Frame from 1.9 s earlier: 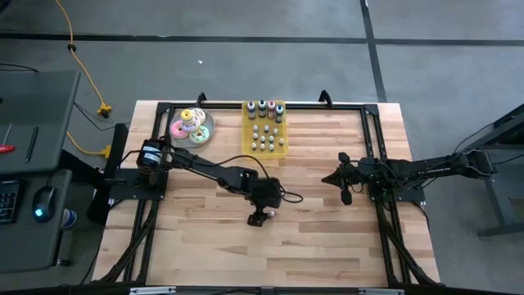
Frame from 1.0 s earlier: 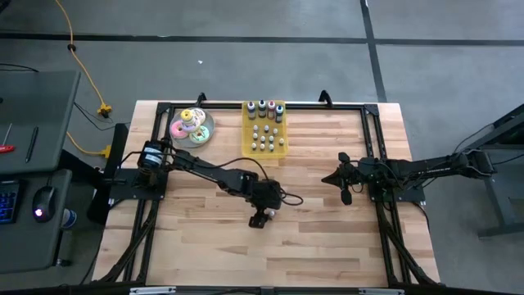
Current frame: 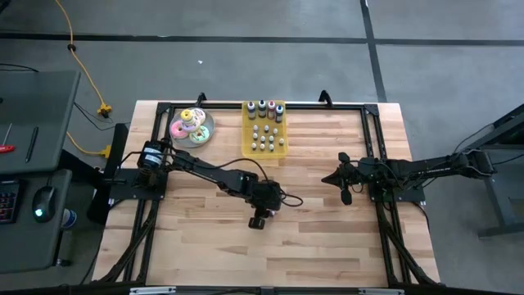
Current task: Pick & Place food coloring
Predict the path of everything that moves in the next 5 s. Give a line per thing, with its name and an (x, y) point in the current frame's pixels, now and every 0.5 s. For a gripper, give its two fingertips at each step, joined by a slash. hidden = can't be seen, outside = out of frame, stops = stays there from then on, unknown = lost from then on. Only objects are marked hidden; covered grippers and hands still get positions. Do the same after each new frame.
small pink food coloring bottle: (271, 215) (268, 211) (245, 201) (248, 183) (259, 162) (270, 142) hidden hidden hidden hidden hidden
left gripper: (269, 217)/(273, 212) (266, 213)/(269, 208) (243, 204)/(247, 199) (247, 185)/(250, 180) (258, 165)/(260, 159) (269, 145)/(270, 138) (280, 143)/(279, 137) (281, 147)/(279, 140) (281, 148)/(279, 141) stops

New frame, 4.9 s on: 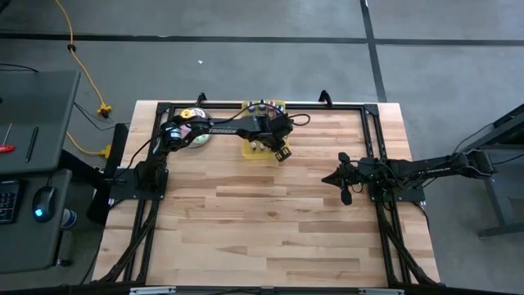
left gripper: (282, 151)/(281, 144) (283, 152)/(279, 143) (283, 148)/(279, 139) (283, 144)/(278, 135) (273, 150)/(271, 142) (258, 163)/(258, 156) (243, 176)/(245, 170) (231, 175)/(233, 168) (218, 173)/(219, 167) (206, 173)/(207, 167) (203, 172)/(204, 166)

